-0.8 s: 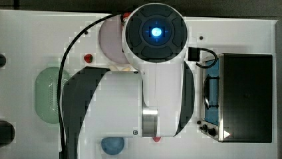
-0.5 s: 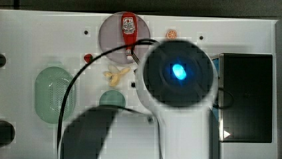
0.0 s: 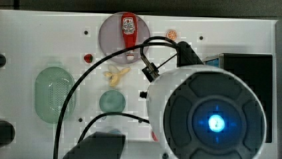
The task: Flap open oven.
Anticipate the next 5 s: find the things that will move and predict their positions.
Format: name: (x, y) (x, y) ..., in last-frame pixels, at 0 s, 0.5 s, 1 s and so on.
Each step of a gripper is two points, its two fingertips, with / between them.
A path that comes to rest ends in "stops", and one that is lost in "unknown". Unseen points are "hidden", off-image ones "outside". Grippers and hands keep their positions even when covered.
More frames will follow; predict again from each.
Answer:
blue oven door with black handle: (211, 91) hidden hidden hidden (211, 91) (211, 91) (211, 91) (211, 91) (210, 91) (204, 91) (192, 91)
gripper: (172, 102)/(156, 80) (165, 96)/(159, 88) (178, 103)/(170, 96) (215, 103)/(206, 99) (231, 96)/(223, 95) (223, 99)/(216, 98) (220, 95)/(212, 94) (221, 96)/(214, 95) (214, 93)/(206, 93) (200, 89)/(193, 89) (179, 89)/(173, 90)

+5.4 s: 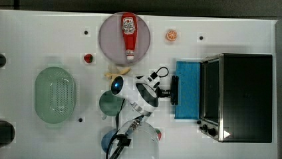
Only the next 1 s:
gripper: (171, 96)/(166, 96) (171, 94)/(166, 94) (159, 85)/(154, 82)

